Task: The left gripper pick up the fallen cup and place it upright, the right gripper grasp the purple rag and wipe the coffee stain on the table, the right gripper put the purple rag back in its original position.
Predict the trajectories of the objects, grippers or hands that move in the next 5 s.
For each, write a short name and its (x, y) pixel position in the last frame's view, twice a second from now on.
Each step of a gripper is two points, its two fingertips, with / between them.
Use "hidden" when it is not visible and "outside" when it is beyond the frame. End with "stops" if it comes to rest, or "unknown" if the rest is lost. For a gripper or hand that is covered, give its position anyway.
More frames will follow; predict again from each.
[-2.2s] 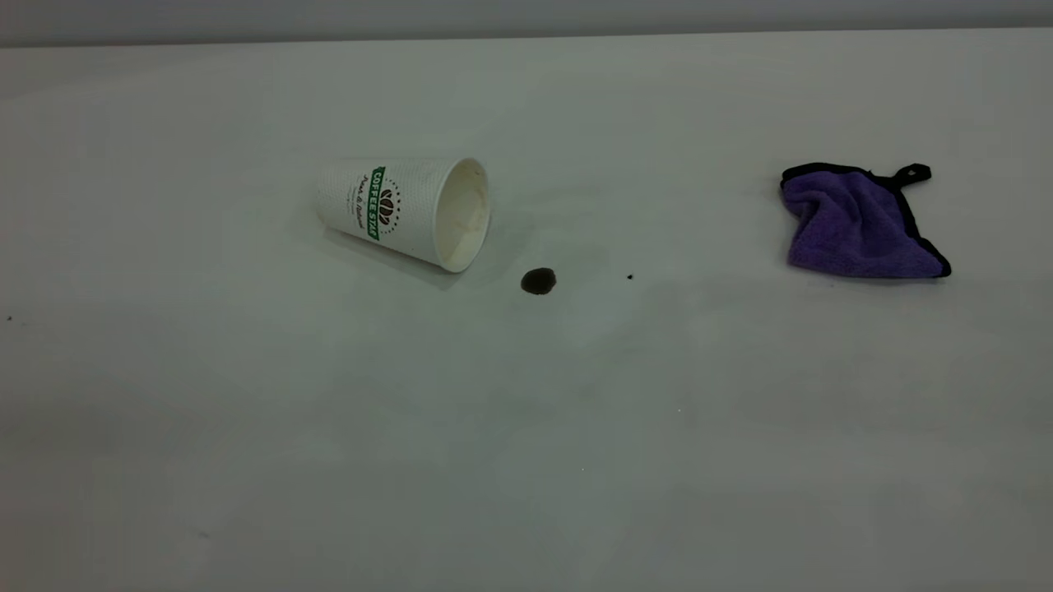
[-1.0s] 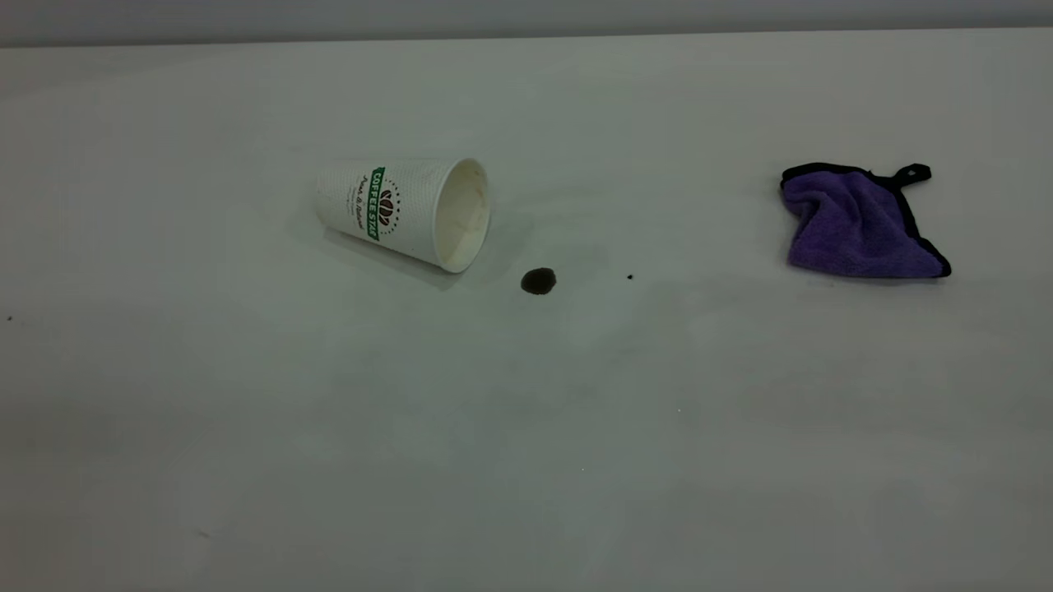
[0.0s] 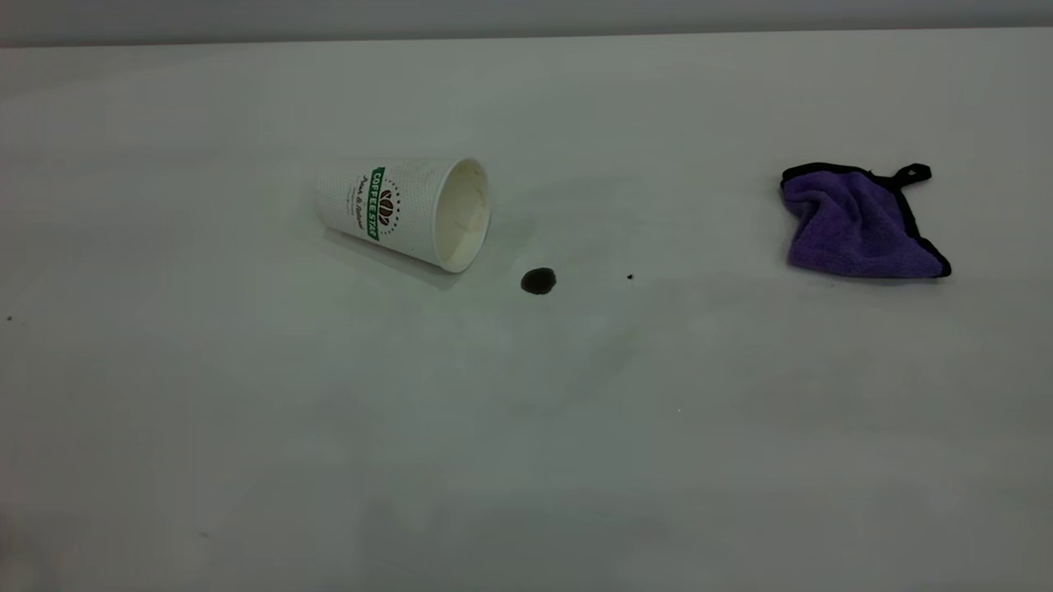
white paper coffee cup: (408, 212) (408, 212) (408, 212) (408, 212) (408, 212) (390, 193) (355, 107) (399, 115) (443, 122) (467, 129) (466, 135)
robot's left gripper: outside outside outside/(280, 16) (401, 60)/(474, 125) (406, 115)/(461, 182) (384, 125)/(421, 177) (365, 37)/(366, 40) outside (416, 44)/(418, 43) (415, 83)/(439, 76) outside

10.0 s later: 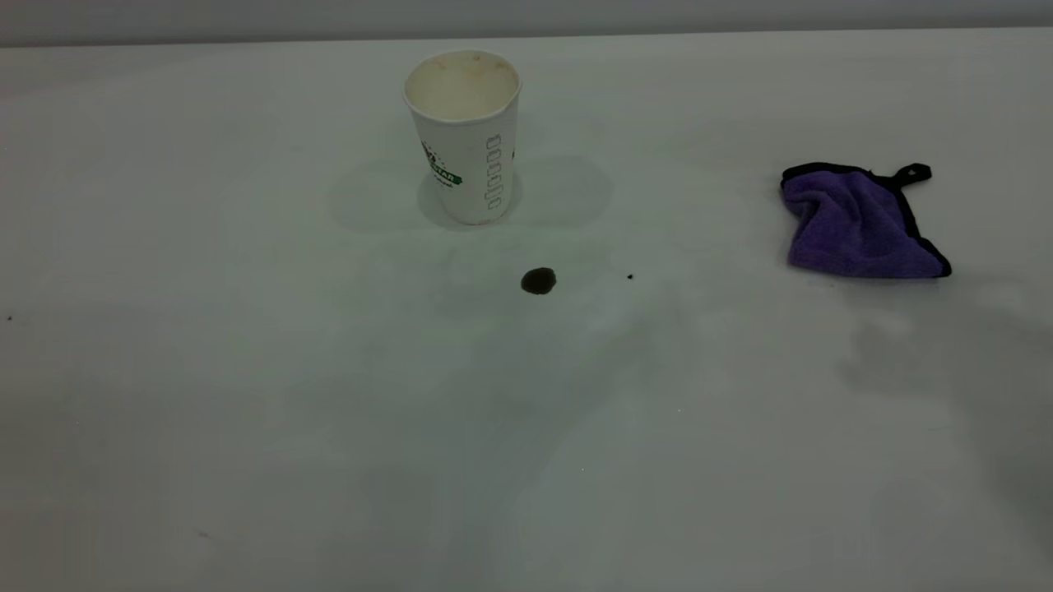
purple rag with black trim: (861, 224) (861, 224) (861, 224) (858, 223) (813, 210) (641, 170) (597, 253) (600, 261) (602, 270) (765, 211) (851, 205)
robot's right gripper: outside (865, 145)/(953, 138) (819, 199)/(893, 190) (842, 222)/(904, 211) (832, 219)/(840, 218) (627, 153)/(634, 151) (602, 242)/(610, 240) (513, 290)/(520, 288) (604, 270)/(612, 269) (775, 208)/(784, 208) (850, 135)/(928, 130)

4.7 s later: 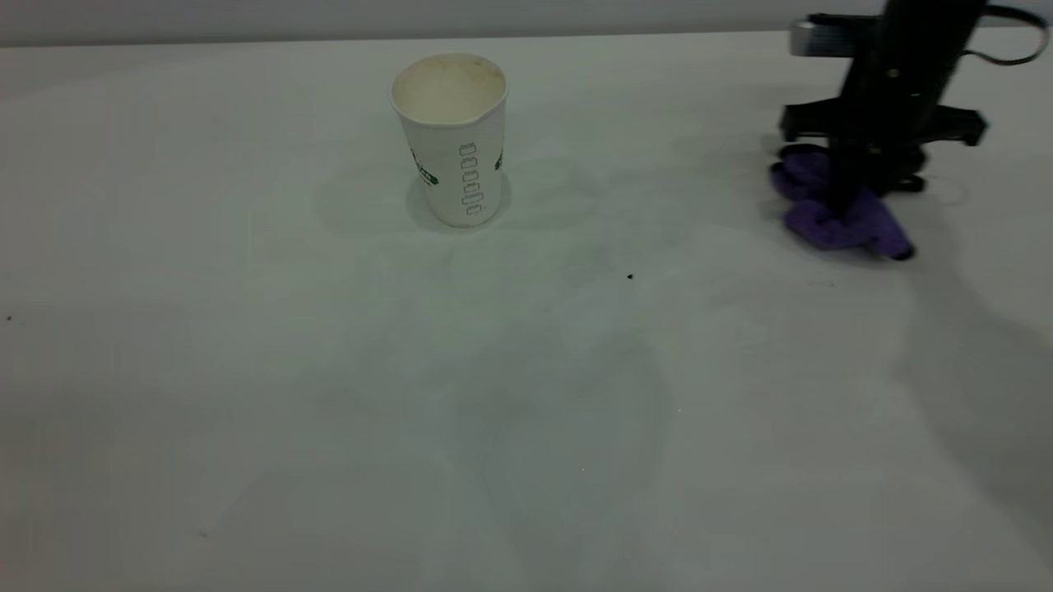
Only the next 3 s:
robot's right gripper: (841, 201)/(858, 201) outside outside outside outside outside outside

